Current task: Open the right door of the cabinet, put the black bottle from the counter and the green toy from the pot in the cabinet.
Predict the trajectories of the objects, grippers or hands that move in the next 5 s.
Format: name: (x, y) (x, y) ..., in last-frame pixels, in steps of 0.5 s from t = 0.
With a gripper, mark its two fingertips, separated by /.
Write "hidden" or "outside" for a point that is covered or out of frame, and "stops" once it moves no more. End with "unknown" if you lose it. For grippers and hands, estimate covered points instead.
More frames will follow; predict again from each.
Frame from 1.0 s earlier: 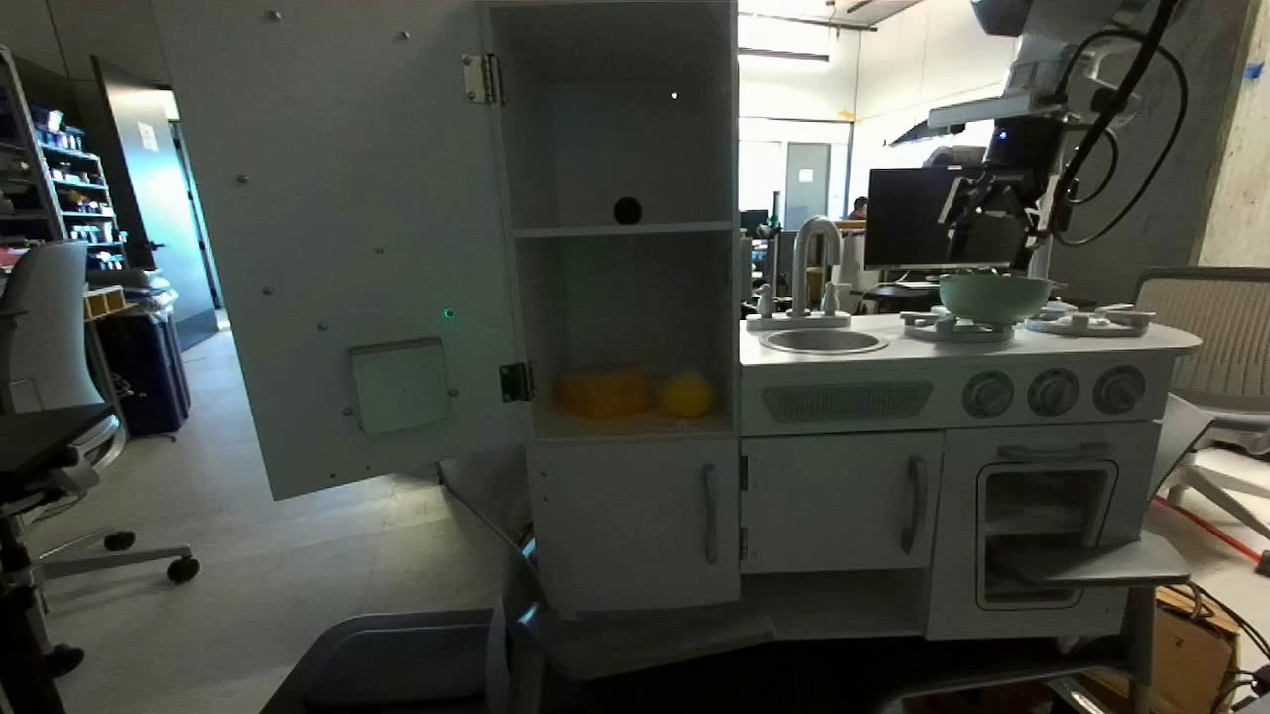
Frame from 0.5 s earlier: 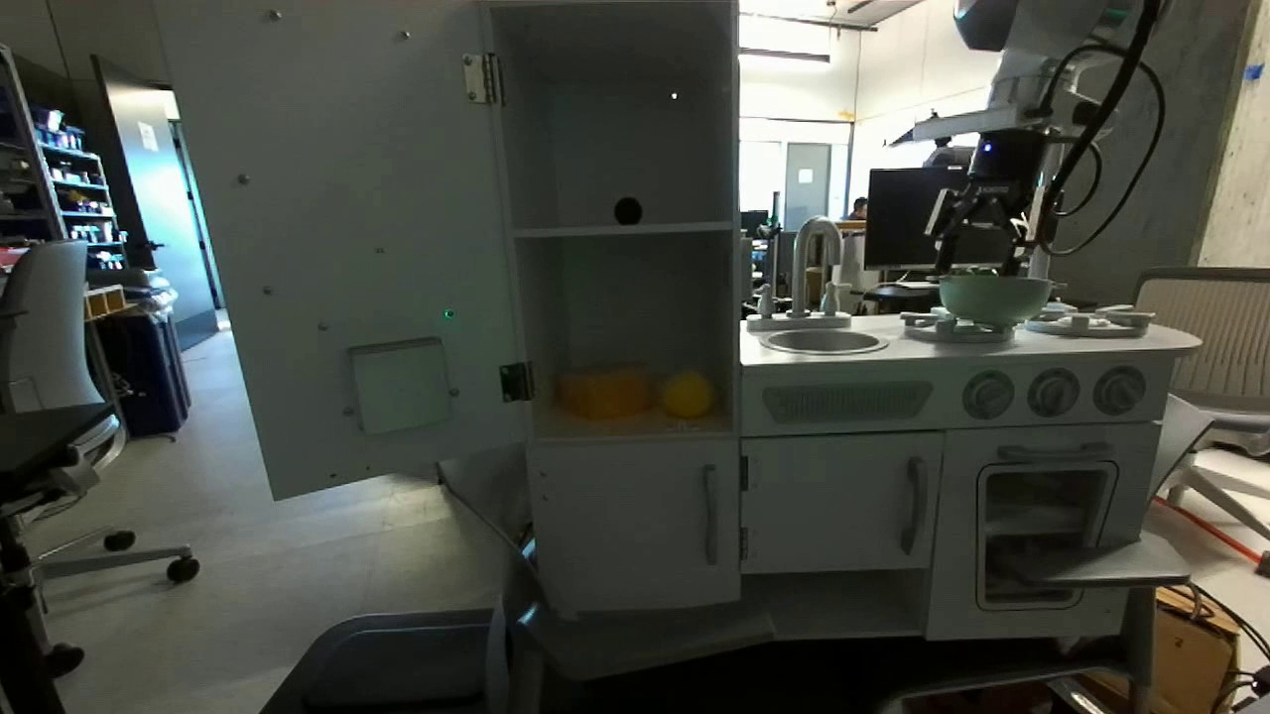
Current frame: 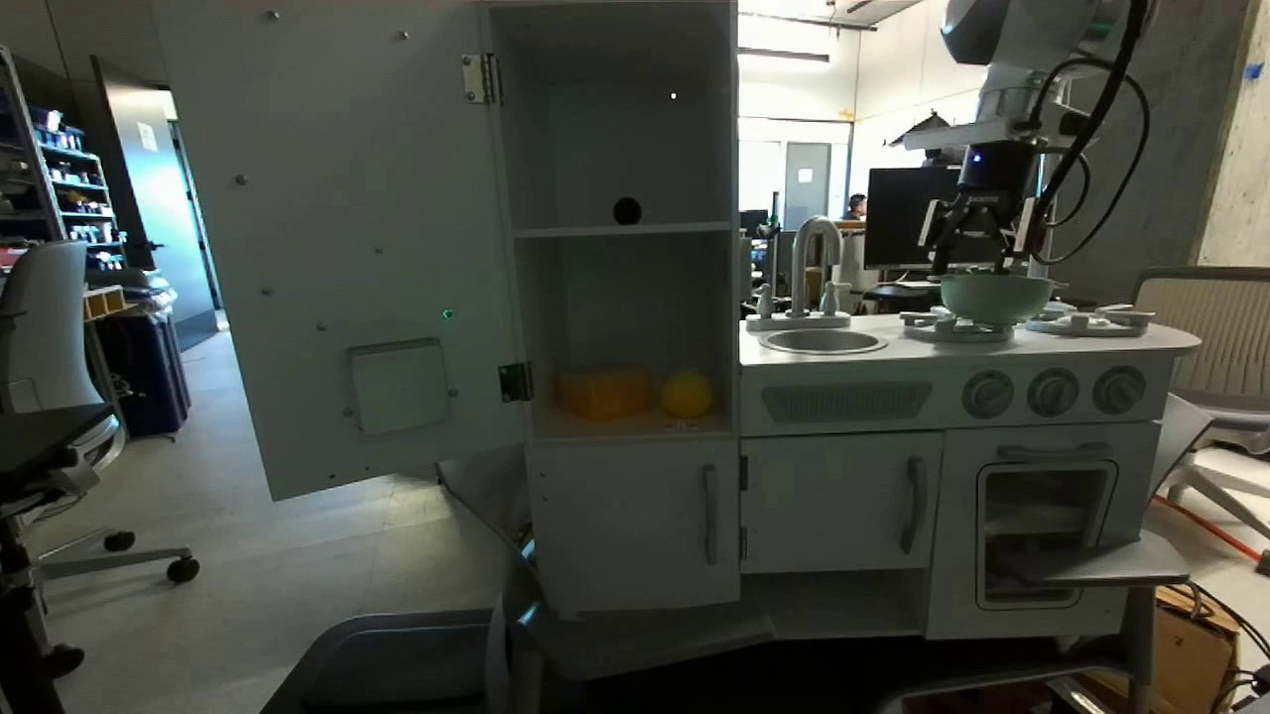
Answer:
green toy pepper: hidden (980, 291) (977, 283) (934, 225) (840, 148) (737, 74) (687, 85) (634, 127) (588, 152) (571, 171) (565, 188)
gripper: (995, 289)/(938, 281) (976, 295)/(942, 290) (973, 287)/(939, 283) (939, 226)/(900, 225) (839, 150)/(792, 153) (751, 59)/(693, 66) (722, 84)/(668, 95) (659, 123)/(613, 139) (603, 147)/(560, 163) (610, 193)/(570, 210) (635, 175)/(582, 197)

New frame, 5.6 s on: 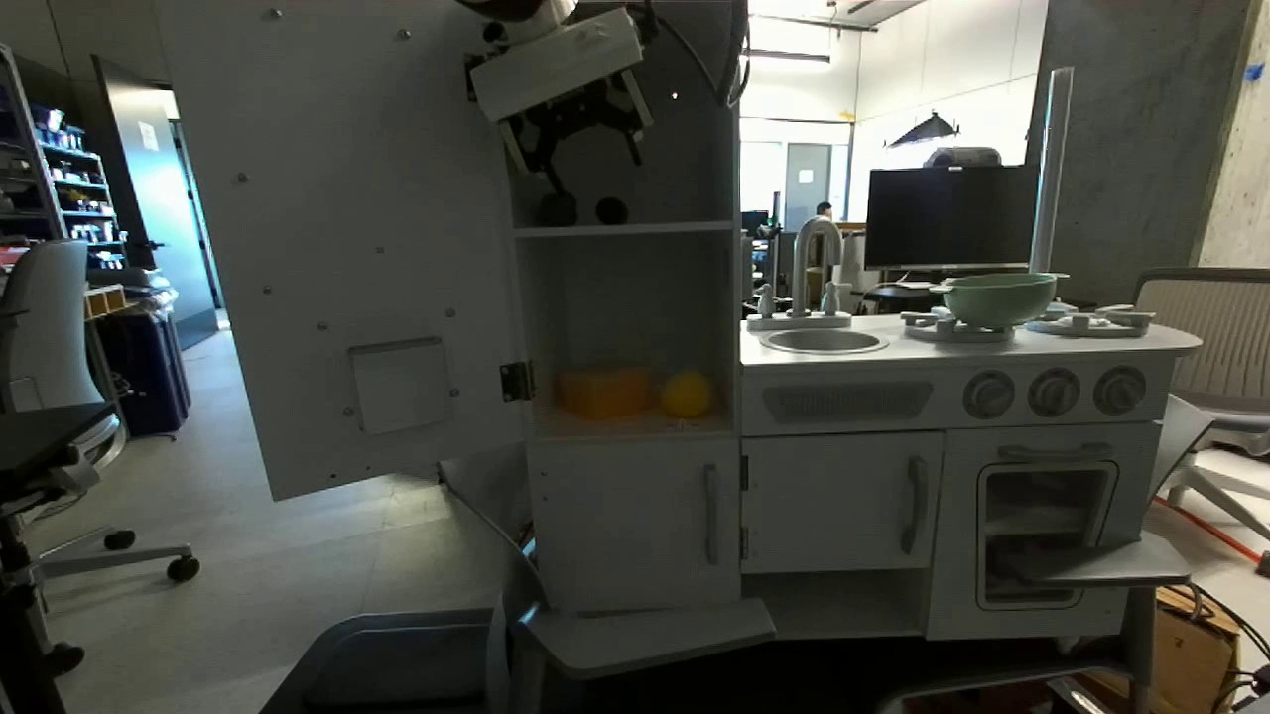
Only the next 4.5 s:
gripper: (634, 160)/(564, 188) (626, 124)/(554, 155) (638, 86)/(568, 114) (619, 49)/(553, 69) outside/(548, 3) outside outside outside outside outside

